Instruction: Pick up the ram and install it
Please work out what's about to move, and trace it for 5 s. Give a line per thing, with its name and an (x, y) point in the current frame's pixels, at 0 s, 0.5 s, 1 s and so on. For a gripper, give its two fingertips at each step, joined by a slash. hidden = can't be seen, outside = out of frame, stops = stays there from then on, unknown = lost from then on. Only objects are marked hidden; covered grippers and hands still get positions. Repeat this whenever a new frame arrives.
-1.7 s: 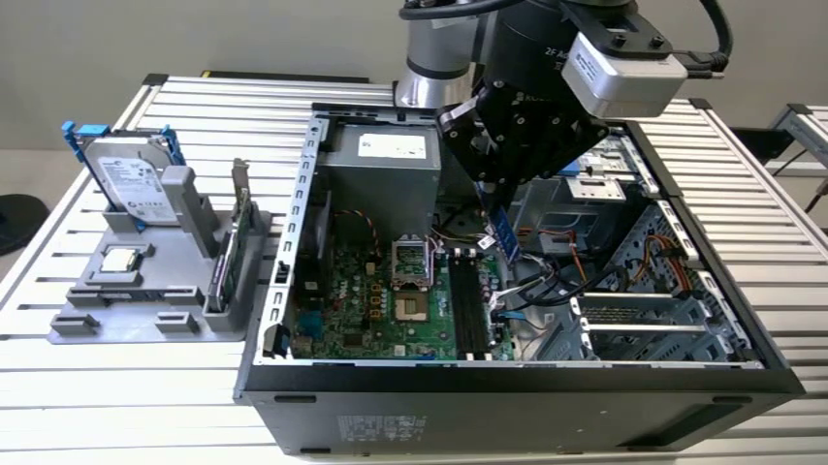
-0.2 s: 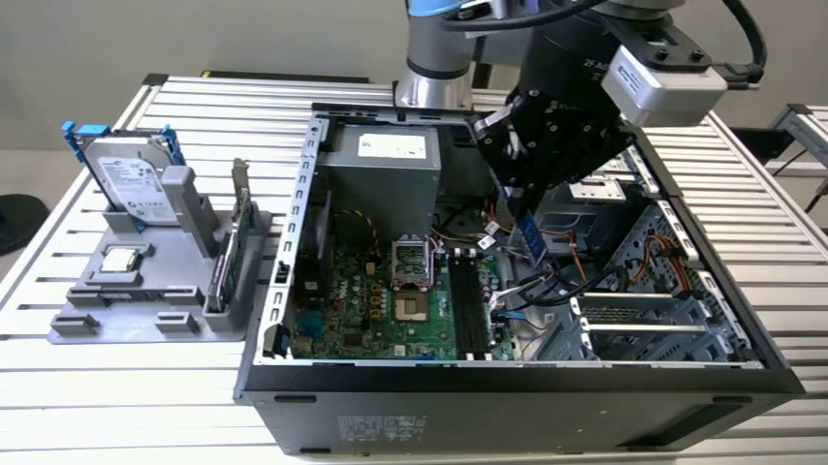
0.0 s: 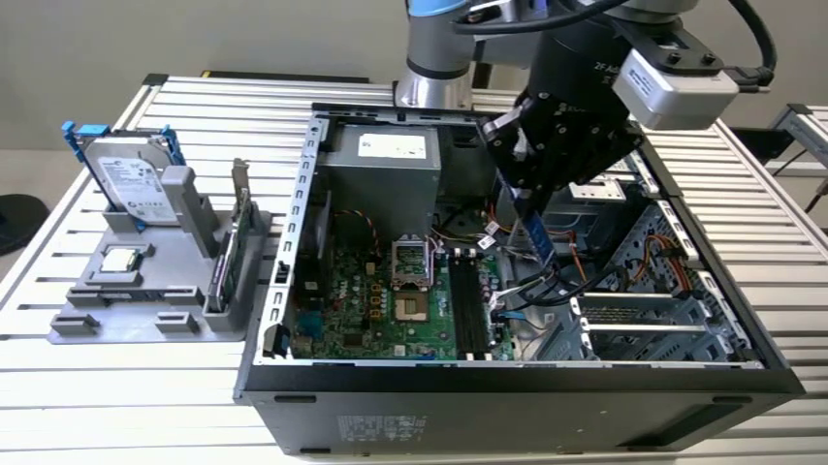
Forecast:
blue RAM stick: (532, 220) (541, 222) (545, 225) (546, 227) (543, 236) (540, 245) (538, 251) (536, 255) (534, 259) (531, 263) (525, 269)
gripper: (524, 213)/(524, 213) (537, 217)/(537, 217) (543, 220)/(543, 220) (543, 224)/(543, 224) (540, 231)/(540, 231) (535, 238)/(535, 238) (532, 243)/(532, 243) (532, 244)/(532, 244) (530, 247)/(530, 247) (527, 253)/(527, 253) (522, 259)/(522, 259)

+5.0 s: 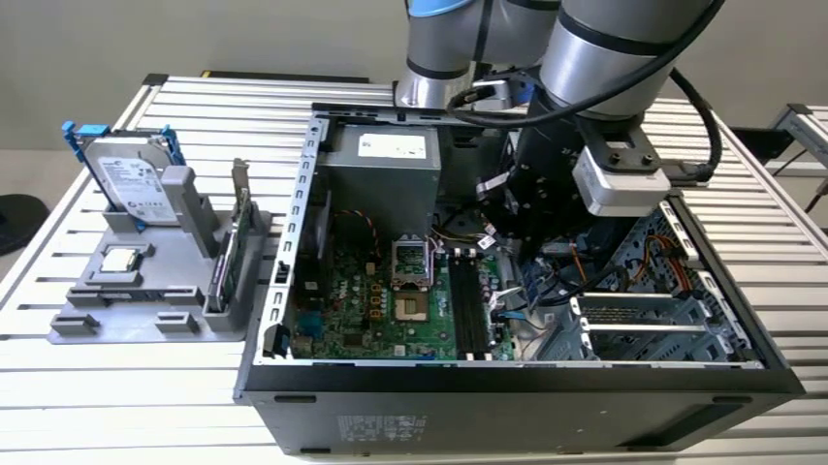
blue RAM stick: (525, 269) (518, 274) (511, 279) (505, 283) (501, 286) (499, 289) (497, 291) (494, 295) (491, 298) (488, 301) (485, 304)
gripper: (522, 259)/(522, 259) (515, 264)/(515, 264) (508, 269)/(508, 269) (503, 274)/(503, 274) (501, 279)/(501, 279) (499, 282)/(499, 282) (498, 284)/(498, 284) (497, 288)/(497, 288) (494, 292)/(494, 292) (492, 294)/(492, 294) (489, 296)/(489, 296)

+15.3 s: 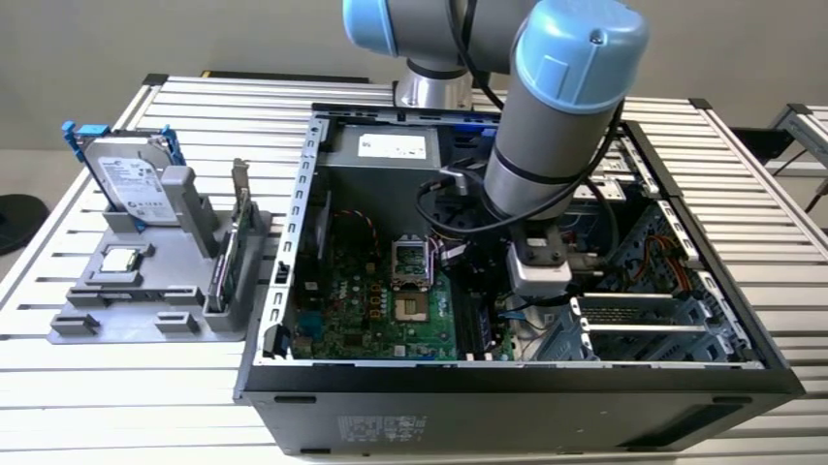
gripper: (483, 307)/(483, 307) (483, 308)/(483, 308) (483, 308)/(483, 308) (483, 308)/(483, 308) (483, 308)/(483, 308) (483, 308)/(483, 308) (483, 308)/(483, 308) (449, 302)/(521, 303) (450, 298)/(522, 299) (453, 283)/(529, 284) (489, 290)/(489, 290)

